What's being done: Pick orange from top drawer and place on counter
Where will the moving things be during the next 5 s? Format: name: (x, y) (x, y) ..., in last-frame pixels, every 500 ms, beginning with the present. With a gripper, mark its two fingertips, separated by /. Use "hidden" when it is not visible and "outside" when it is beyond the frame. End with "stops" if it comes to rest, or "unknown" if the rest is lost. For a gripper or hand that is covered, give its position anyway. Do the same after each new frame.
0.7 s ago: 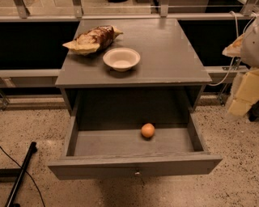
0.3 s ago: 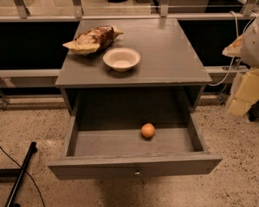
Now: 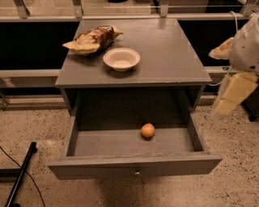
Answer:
orange: (148, 130) (148, 130) (148, 130) (148, 130) (148, 130) (148, 130) (148, 130) (148, 130) (148, 130) (148, 129) (150, 125)
robot gripper: (210, 55)/(215, 116) (182, 63)/(187, 122) (172, 70)/(176, 126) (172, 79)/(174, 131) (171, 91)/(171, 139) (167, 97)/(159, 140) (159, 107)/(149, 146) (154, 114)/(145, 144) (151, 119)/(143, 139) (149, 120)/(143, 135) (150, 116)/(144, 131)

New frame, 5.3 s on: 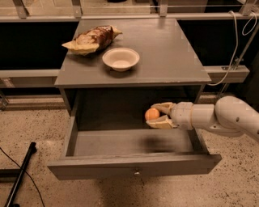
orange: (152, 115) (162, 91) (168, 67) (163, 60) (162, 59) (163, 63) (163, 64) (163, 64) (162, 64) (163, 65) (164, 65)
robot gripper: (152, 106)/(147, 123) (160, 81)/(156, 100) (167, 57)/(163, 76) (163, 51)/(158, 66) (162, 52)/(156, 65) (163, 56)/(157, 67) (163, 57)/(157, 68) (163, 57)/(157, 68) (170, 53)/(156, 74) (178, 45)/(163, 74) (186, 38)/(170, 74)

